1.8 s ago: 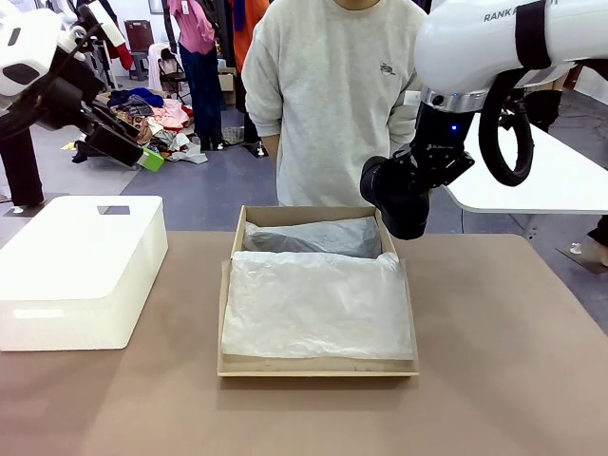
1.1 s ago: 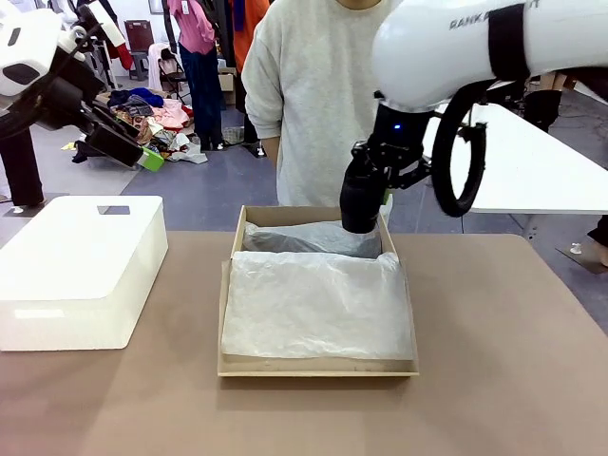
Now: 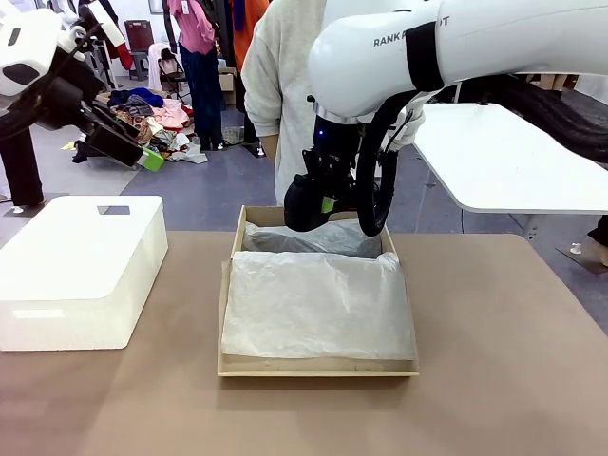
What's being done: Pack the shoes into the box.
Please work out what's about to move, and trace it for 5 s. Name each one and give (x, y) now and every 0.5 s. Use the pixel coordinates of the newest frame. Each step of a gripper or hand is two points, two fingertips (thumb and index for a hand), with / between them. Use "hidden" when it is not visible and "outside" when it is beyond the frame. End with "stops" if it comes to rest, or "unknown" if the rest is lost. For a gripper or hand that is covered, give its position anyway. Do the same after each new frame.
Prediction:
black leather shoe: (330, 201) (330, 201) (322, 206) (317, 213) (317, 220) (314, 227) (309, 233) (307, 238) (306, 242) (304, 252) (304, 257)
robot's right gripper: (327, 210)/(325, 209) (327, 211)/(325, 210) (305, 217)/(304, 215) (288, 221)/(287, 220) (291, 228)/(291, 226) (286, 234)/(286, 233) (279, 241)/(279, 240) (277, 247)/(277, 246) (277, 247)/(277, 245) (275, 247)/(276, 231) (277, 235)/(280, 207)

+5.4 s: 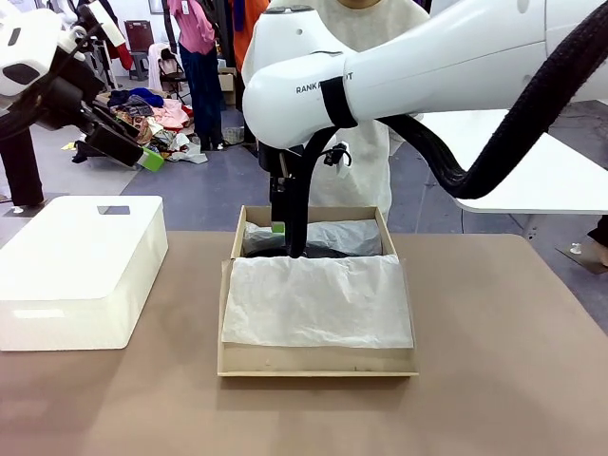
white tissue paper: (317, 301) (317, 301) (317, 301) (317, 301) (317, 301) (317, 301) (317, 301) (316, 299) (315, 258) (314, 218) (313, 226)
hand on the left: outside (263, 219)/(257, 227) (273, 227)/(266, 235) (283, 236)/(275, 244) (293, 244)/(284, 252) (296, 251)/(285, 260) (288, 236)/(281, 242) (293, 298)/(281, 328) (299, 245)/(290, 264) (303, 179)/(297, 188) (303, 191)/(298, 205)
hand on the right: outside (386, 226)/(389, 234) (386, 226)/(390, 234) (387, 227)/(391, 234) (388, 227)/(392, 235) (387, 227)/(392, 235) (386, 228)/(389, 235) (381, 225)/(384, 232) (372, 192)/(379, 200) (351, 166)/(359, 174) (330, 178)/(337, 197)
robot's right gripper: (278, 232)/(280, 203) (281, 234)/(282, 206) (349, 213)/(325, 190) (419, 202)/(371, 194) (449, 200)/(399, 201) (447, 201)/(398, 201) (453, 197)/(404, 201) (473, 187)/(434, 196) (477, 190)/(456, 208) (472, 196)/(456, 214) (472, 196)/(456, 214)

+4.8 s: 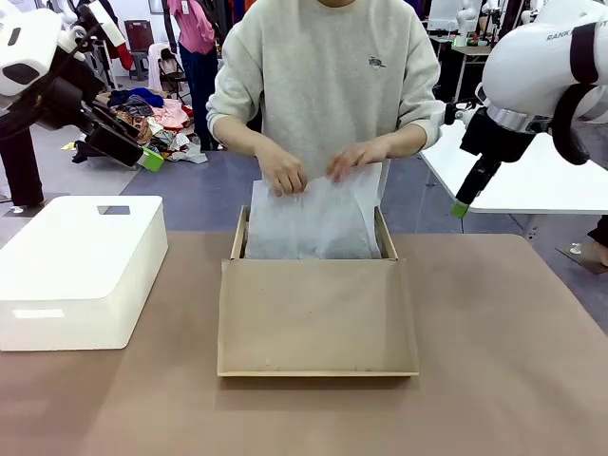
white tissue paper: (314, 217) (312, 241) stops
hand on the left: (305, 181)/(300, 192) (301, 206)/(294, 224) (304, 220)/(286, 231) (293, 204)/(285, 213) (277, 205)/(272, 214) (272, 213)/(266, 222) outside outside outside outside outside
hand on the right: (329, 171)/(334, 180) (332, 189)/(342, 221) (323, 189)/(337, 224) (385, 211)/(392, 226) (400, 226)/(404, 232) (389, 229)/(393, 236) outside outside outside outside outside
robot's right gripper: (472, 196)/(456, 214) (470, 195)/(460, 215) (459, 204)/(470, 227) (464, 218)/(477, 228) (468, 223)/(469, 223) (468, 221)/(468, 222) (467, 224)/(467, 224) (451, 246)/(452, 246) (439, 262)/(439, 262) (430, 278)/(430, 278) (428, 281)/(428, 281)

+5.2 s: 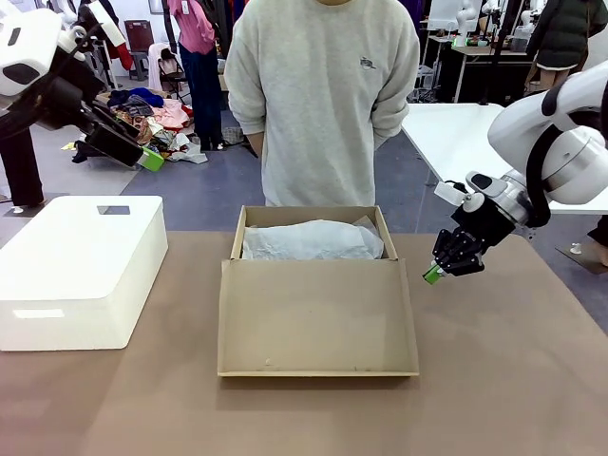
cardboard shoebox with hinged lid: (316, 293) (316, 293) (316, 293) (316, 293) (317, 291) (317, 283) (316, 263) (311, 246) (311, 233) (311, 255) (311, 255)
robot's right gripper: (428, 280)/(429, 281) (420, 285)/(420, 286) (411, 296)/(411, 296) (401, 308)/(401, 308) (399, 315)/(399, 315) (399, 301)/(400, 301) (399, 280)/(400, 280) (394, 252)/(394, 253) (389, 232)/(390, 232) (379, 227)/(379, 228) (382, 232)/(382, 232)

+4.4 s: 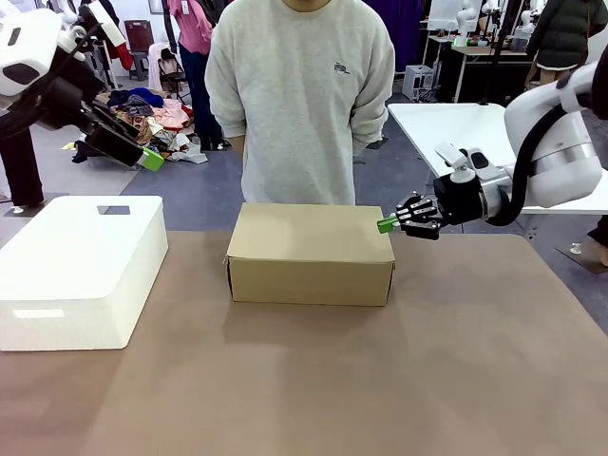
robot's left gripper: (159, 164)/(137, 137) (159, 164)/(137, 137) (159, 164)/(137, 137) (178, 169)/(156, 150) (189, 166)/(180, 160) (212, 169)/(212, 169) (241, 184)/(241, 184) (251, 190)/(251, 190) (249, 189)/(249, 188) (257, 196)/(257, 196) (280, 195)/(280, 195)
robot's right gripper: (380, 228)/(380, 228) (382, 232)/(382, 232) (382, 232)/(382, 232) (380, 220)/(381, 221) (389, 215)/(392, 230) (407, 203)/(406, 231) (420, 203)/(417, 235) (423, 202)/(420, 236) (423, 201)/(419, 234) (434, 185)/(418, 214) (456, 174)/(434, 206)

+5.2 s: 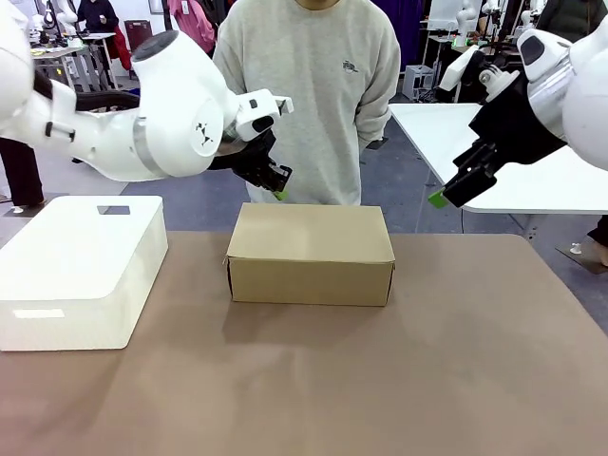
robot's left gripper: (286, 196)/(285, 196) (298, 195)/(298, 195) (308, 198)/(308, 198) (314, 210)/(314, 210) (314, 213)/(314, 213) (299, 194)/(299, 194) (295, 193)/(295, 193) (297, 192)/(297, 192) (293, 191)/(293, 191) (254, 201)/(244, 196) (239, 199)/(213, 184)

